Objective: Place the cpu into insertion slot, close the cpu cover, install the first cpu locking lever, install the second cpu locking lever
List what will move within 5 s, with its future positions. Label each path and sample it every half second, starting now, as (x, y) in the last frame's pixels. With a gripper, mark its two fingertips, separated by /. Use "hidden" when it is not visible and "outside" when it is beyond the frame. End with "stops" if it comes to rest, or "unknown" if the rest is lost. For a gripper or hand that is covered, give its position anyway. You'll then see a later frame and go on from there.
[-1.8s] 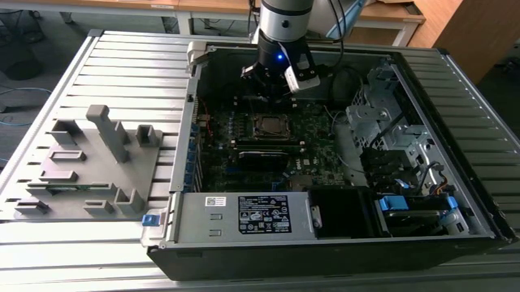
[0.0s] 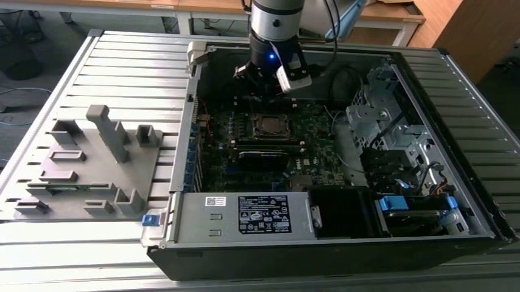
gripper: (268, 110)/(267, 110) (264, 110)/(263, 110) (264, 110)/(263, 110) (264, 108)/(264, 108) (263, 108)/(263, 108) (258, 108)/(258, 108) (253, 108)/(253, 108) (250, 108)/(250, 108) (248, 106)/(248, 106) (247, 103)/(247, 103) (247, 102)/(247, 102)

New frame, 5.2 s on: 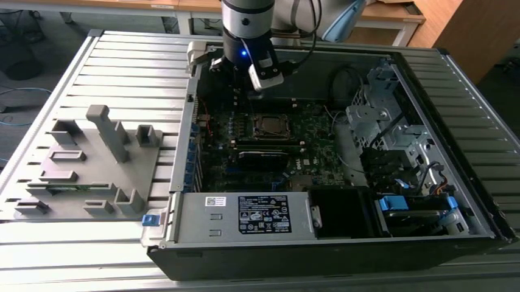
gripper: (247, 102)/(247, 102) (247, 101)/(247, 101) (246, 99)/(246, 99) (246, 100)/(246, 100) (246, 100)/(246, 100) (246, 98)/(245, 98) (246, 96)/(245, 96) (245, 95)/(245, 95) (247, 95)/(247, 95) (253, 95)/(252, 95) (259, 95)/(258, 95)

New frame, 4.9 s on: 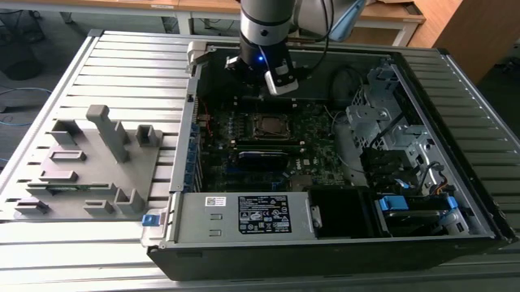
gripper: (257, 95)/(257, 95) (262, 95)/(262, 95) (262, 95)/(262, 95) (262, 96)/(262, 96) (263, 98)/(263, 98) (267, 98)/(267, 98) (268, 99)/(268, 99) (269, 101)/(269, 101) stops

